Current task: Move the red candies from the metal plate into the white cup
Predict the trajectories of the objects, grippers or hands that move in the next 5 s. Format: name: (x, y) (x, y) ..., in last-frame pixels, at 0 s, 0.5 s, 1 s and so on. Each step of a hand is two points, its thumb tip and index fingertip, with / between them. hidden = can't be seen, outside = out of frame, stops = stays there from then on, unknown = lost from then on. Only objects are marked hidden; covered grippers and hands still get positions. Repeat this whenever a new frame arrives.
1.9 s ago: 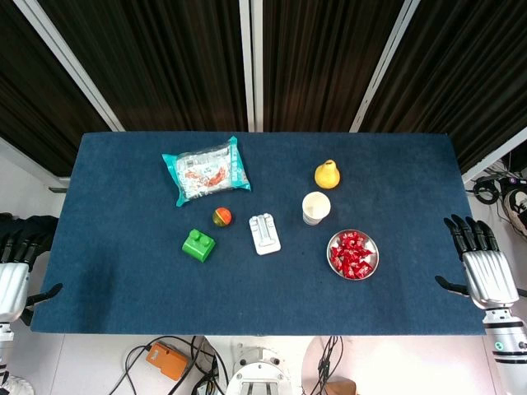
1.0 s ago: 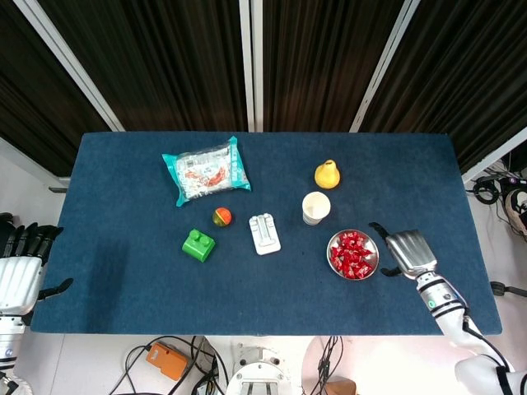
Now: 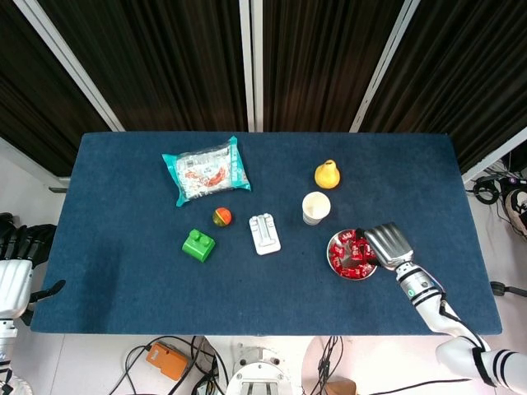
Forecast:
red wrapped candy: (356, 252) (347, 214) (324, 202) (316, 212) stops
red wrapped candy: (367, 253) (358, 213) (330, 200) (324, 203) (316, 205) (312, 207) stops
red wrapped candy: (355, 251) (355, 251) (355, 251) (355, 251) (355, 251) (355, 251) (355, 251) (354, 251) (346, 221) (320, 207) (312, 207)
right robot hand: (368, 261)/(357, 234) (358, 224)/(348, 199) (331, 210)/(322, 186) (329, 214)/(317, 192) (339, 222)/(327, 188) (354, 241)/(344, 203) (363, 263)/(355, 236) (356, 259)/(350, 241) (345, 227)/(341, 213) (321, 212)/(316, 198) (325, 214)/(318, 185)

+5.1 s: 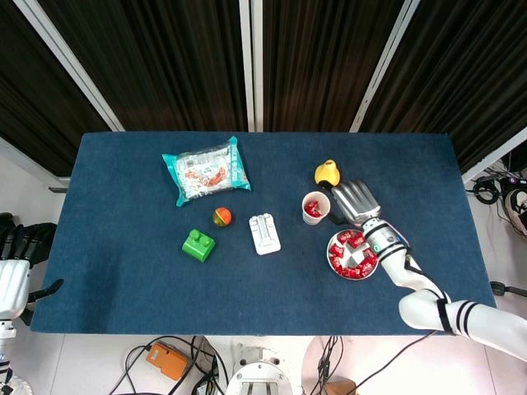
red wrapped candy: (337, 251) (337, 251) (337, 251) (338, 225) (317, 202) (317, 209) stops
red wrapped candy: (345, 238) (345, 238) hidden (345, 238) (345, 238) (345, 238) (345, 238) (345, 238) (344, 238) (332, 210) (317, 205)
left robot hand: (63, 281)/(54, 228) (68, 278)/(57, 227) (68, 279)/(57, 227) (68, 278)/(57, 227) (64, 280)/(55, 228) (66, 280)/(56, 228) (70, 279)/(58, 227) (68, 280)/(57, 228) (66, 281)/(56, 229) (70, 283)/(61, 231) (76, 284)/(69, 233)
right robot hand: (328, 215)/(319, 183) (348, 258)/(340, 231) (338, 258)/(333, 242) (338, 233)/(333, 218) (316, 208)/(312, 193) (326, 219)/(317, 190) (362, 241)/(357, 218) (354, 246)/(350, 226) (347, 245)/(343, 228) (333, 216)/(331, 201) (318, 209)/(315, 194)

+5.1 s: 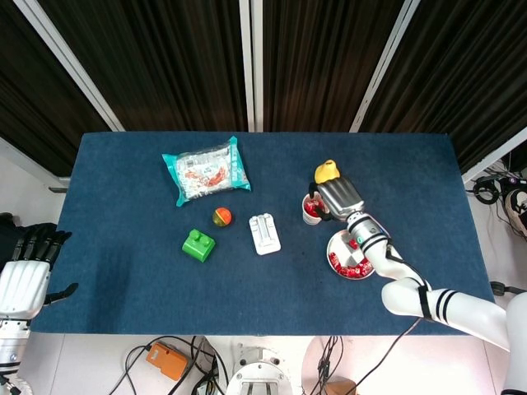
red wrapped candy: (335, 262) (335, 262) (335, 262) (338, 259) (331, 224) (322, 207) stops
red wrapped candy: (348, 272) (348, 272) (348, 272) (348, 272) (348, 272) (348, 272) (348, 272) (348, 272) (348, 270) (351, 245) (334, 208)
left robot hand: (77, 285)/(71, 233) (82, 283)/(76, 232) (85, 282)/(80, 231) (86, 282)/(81, 231) (87, 281)/(82, 230) (86, 281)/(81, 230) (86, 282)/(81, 231) (86, 282)/(81, 231) (84, 282)/(80, 231) stops
right robot hand: (315, 209)/(311, 194) (333, 234)/(326, 215) (339, 261)/(331, 244) (341, 264)/(335, 249) (334, 231)/(332, 214) (326, 213)/(322, 190) (336, 235)/(329, 211) (355, 270)/(346, 250) (351, 276)/(344, 261) (348, 251)/(342, 237) (332, 215)/(328, 203)

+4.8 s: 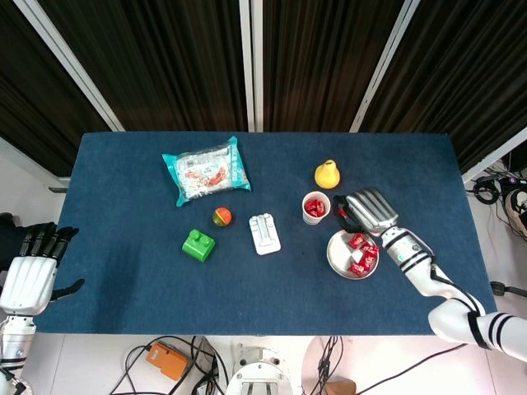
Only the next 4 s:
red wrapped candy: (343, 212) (321, 202) (314, 207) stops
red wrapped candy: (357, 269) (357, 269) (357, 269) (356, 269) (355, 267) (351, 258) (339, 221) (320, 208) (319, 206)
right robot hand: (340, 219)/(336, 207) (319, 209)/(315, 198) (333, 231)/(324, 202) (363, 275)/(355, 251) (360, 274)/(354, 256) (359, 262)/(353, 250) (346, 226)/(345, 216) (328, 212)/(326, 201) (343, 209)/(338, 185)

